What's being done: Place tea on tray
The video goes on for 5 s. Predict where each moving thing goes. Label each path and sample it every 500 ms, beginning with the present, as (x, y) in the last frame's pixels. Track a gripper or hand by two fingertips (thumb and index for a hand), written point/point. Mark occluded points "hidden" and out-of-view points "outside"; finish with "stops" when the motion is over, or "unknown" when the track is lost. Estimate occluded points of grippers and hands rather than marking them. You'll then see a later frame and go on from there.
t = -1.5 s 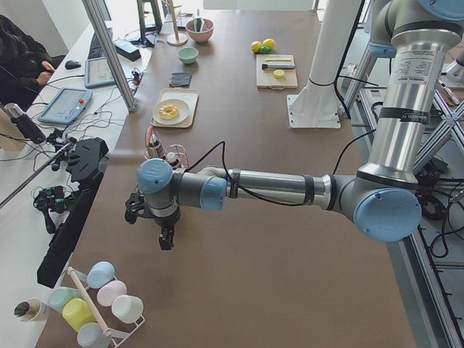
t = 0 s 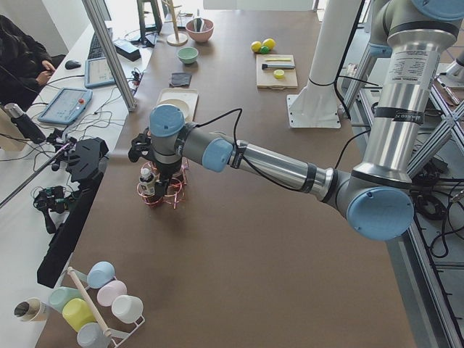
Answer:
tea bottle with white cap: (174, 171) (174, 171) (174, 171) (174, 171) (174, 171) (174, 171) (174, 171) (174, 170) (173, 169) (168, 158) (173, 139)
hand on the left: (51, 72)/(51, 75) (51, 72)/(51, 75) (51, 71)/(51, 75) (46, 64)/(47, 68) (39, 56)/(41, 60) (36, 51)/(38, 55) (49, 66)/(52, 70) (49, 71)/(51, 74) (49, 75)/(49, 78) stops
hand on the right: (51, 65)/(55, 70) (51, 65)/(55, 70) (51, 65)/(56, 69) (47, 59)/(51, 63) (41, 52)/(45, 56) (38, 48)/(42, 52) (49, 58)/(51, 63) (50, 62)/(53, 67) (51, 66)/(54, 71) stops
robot's left gripper: (164, 194)/(174, 172) (165, 166)/(171, 144) (166, 158)/(173, 136) (170, 157)/(178, 138) (172, 163)/(180, 146) (167, 164)/(174, 149) (169, 165)/(176, 151) (168, 164)/(174, 152) (167, 158)/(170, 153) (159, 148)/(162, 141) (164, 124)/(167, 118)

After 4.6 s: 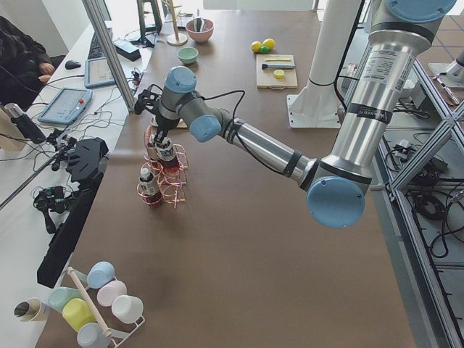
tea bottle with white cap: (167, 156) (175, 137) (191, 122) (211, 105) (229, 93) (236, 91) (237, 93) stops
robot's left gripper: (158, 144)/(162, 138) (166, 121)/(169, 114) (181, 109)/(184, 102) (206, 89)/(208, 84) (226, 78)/(228, 74) (235, 75)/(237, 71) (234, 80)/(237, 77) (234, 84)/(236, 80) (231, 85)/(236, 76) (224, 81)/(229, 70) (209, 85)/(216, 73)

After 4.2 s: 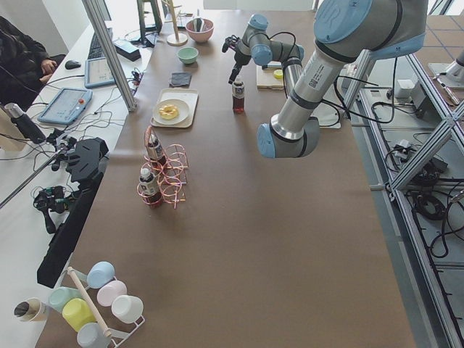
hand on the right: (52, 63)/(54, 70) (52, 63)/(55, 68) (52, 62)/(56, 67) (49, 58)/(54, 62) (41, 47)/(46, 51) (38, 42)/(42, 46) (36, 38)/(40, 43) stops
robot's left gripper: (230, 84)/(235, 74) (219, 80)/(225, 69) (202, 91)/(209, 78) (183, 119)/(191, 104) (165, 162)/(176, 146) (166, 207)/(174, 185) (182, 251)/(188, 225) (189, 266)/(193, 238) (186, 267)/(190, 239) (181, 268)/(186, 239) (176, 270)/(181, 242)
robot's right gripper: outside outside outside (215, 1)/outside (206, 8)/(207, 3) (205, 29)/(207, 24) (213, 52)/(215, 45) (225, 71)/(225, 63) (229, 80)/(229, 71) (230, 83)/(230, 74) (232, 84)/(232, 76)

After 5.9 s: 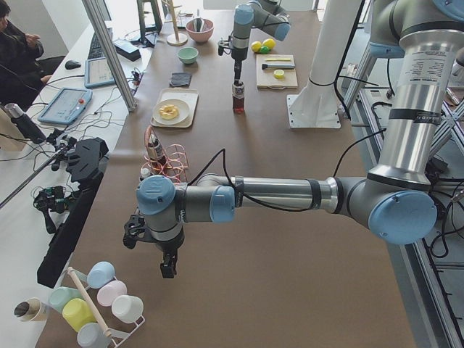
tea bottle with white cap: (239, 96) (235, 90) (231, 83) (221, 78) (196, 75) (180, 76) (176, 81) stops
hand on the right: (34, 36)/(39, 38) (39, 43)/(44, 45) (44, 49)/(48, 53) (49, 56)/(52, 60) (51, 62)/(55, 66) (53, 65)/(57, 70) stops
robot's left gripper: (173, 273)/(178, 244) (173, 273)/(179, 244) (173, 273)/(178, 244) (172, 271)/(177, 243) (167, 267)/(173, 239) (162, 263)/(169, 235) (157, 261)/(164, 234) (157, 262)/(164, 234) (156, 264)/(163, 236) (156, 264)/(163, 236) (163, 268)/(169, 240)
robot's right gripper: (236, 87)/(236, 79) (237, 85)/(237, 79) (236, 80)/(236, 76) (220, 62)/(220, 58) (191, 57)/(192, 53) (174, 65)/(175, 62) (172, 72)/(173, 68) (173, 73)/(174, 69) (171, 72)/(173, 63) (177, 62)/(179, 53) (192, 41)/(193, 32)

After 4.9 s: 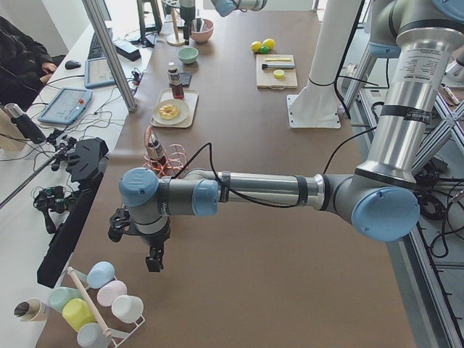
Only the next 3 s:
robot's left gripper: (160, 267)/(167, 239) (179, 262)/(183, 234) (187, 254)/(189, 227) (187, 251)/(190, 223) (186, 255)/(190, 228) (186, 260)/(190, 233) (186, 262)/(190, 234)
robot's right gripper: (188, 48)/(190, 39) (205, 26)/(205, 17) (220, 7)/outside outside stops

